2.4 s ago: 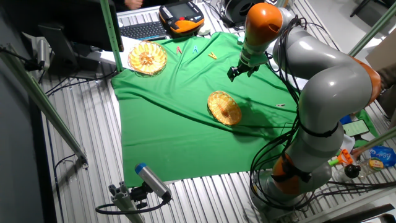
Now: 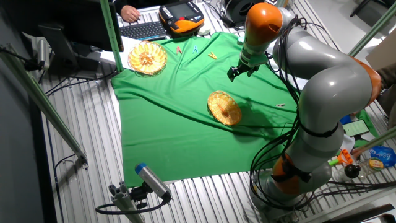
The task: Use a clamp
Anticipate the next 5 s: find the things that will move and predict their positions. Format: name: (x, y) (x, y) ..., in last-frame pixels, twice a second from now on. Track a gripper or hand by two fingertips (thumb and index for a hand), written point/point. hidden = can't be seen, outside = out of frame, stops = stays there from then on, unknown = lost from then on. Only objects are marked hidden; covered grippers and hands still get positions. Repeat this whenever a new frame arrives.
gripper: (231, 80)/(247, 76) (233, 81)/(245, 77) (237, 81)/(242, 79) (239, 80)/(239, 80) (239, 80)/(239, 80) (239, 80)/(239, 80) (239, 80)/(239, 80) (239, 80)/(239, 80) (243, 79)/(248, 78) (251, 80)/(257, 78) (262, 78)/(263, 78)

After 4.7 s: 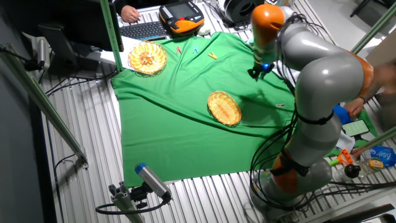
gray clothespin: (280, 105) (281, 106) (282, 106) hidden (262, 85) (259, 85) (246, 85) stops
hand, brown sleeve on the right: outside outside (284, 104)/(281, 107) (290, 95)/(288, 98) (286, 97)/(283, 102) (280, 90)/(276, 94) (272, 83)/(267, 86) outside (361, 93)/(356, 96) (359, 99)/(353, 103) (358, 102)/(352, 106)
gripper: (255, 80)/(260, 78) (266, 77)/(266, 77) (268, 77)/(268, 77) (268, 77)/(269, 76) (269, 78)/(274, 77) (264, 78)/(269, 76) (263, 78)/(268, 76) (263, 78)/(267, 77) (259, 78)/(261, 78) stops

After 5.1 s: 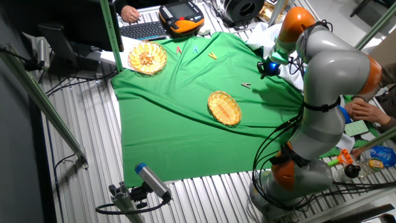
hand, brown sleeve on the right: (358, 102)/(352, 106) (358, 102)/(352, 106) (358, 102)/(352, 106) (358, 102)/(352, 106) (358, 102)/(352, 106) (358, 102)/(352, 106) (358, 102)/(352, 106) (358, 102)/(352, 106) (358, 99)/(353, 104) (333, 92)/(328, 96) (276, 82)/(271, 86)
gripper: (260, 78)/(260, 78) (255, 73)/(258, 75) (255, 71)/(257, 72) (254, 72)/(256, 73) (253, 72)/(258, 74) (253, 72)/(258, 74) (252, 74)/(258, 75) (249, 77)/(259, 77) (247, 78)/(259, 77) stops

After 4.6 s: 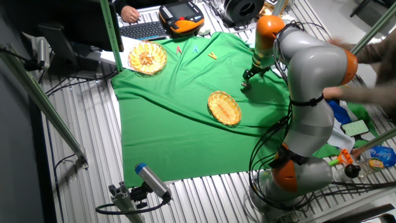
hand, brown sleeve on the right: (320, 90)/(314, 94) (265, 80)/(260, 84) (278, 89)/(274, 94) outside outside outside outside outside outside outside outside
gripper: (246, 81)/(260, 76) (247, 81)/(258, 76) (248, 82)/(257, 76) (250, 82)/(257, 78) (249, 83)/(257, 80) (249, 82)/(257, 81) (251, 82)/(254, 82) (253, 82)/(253, 82) (250, 82)/(250, 82) (238, 82)/(244, 85) (236, 82)/(245, 89)

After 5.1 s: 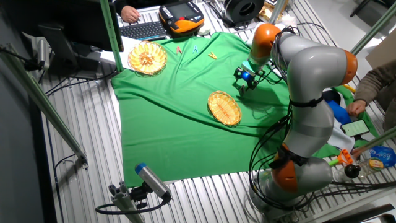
gray clothespin: (242, 89) (242, 89) (242, 89) (242, 89) (242, 88) (242, 88) (243, 87) (245, 85) (246, 84) (248, 84) (250, 84)
gripper: (236, 82)/(245, 89) (236, 84)/(244, 91) (236, 86)/(243, 91) (236, 87)/(243, 92) (237, 89)/(242, 91) (238, 90)/(241, 91) (239, 87)/(242, 88) (242, 85)/(245, 86) (243, 85)/(246, 85) (244, 85)/(247, 85) (247, 85)/(250, 85)

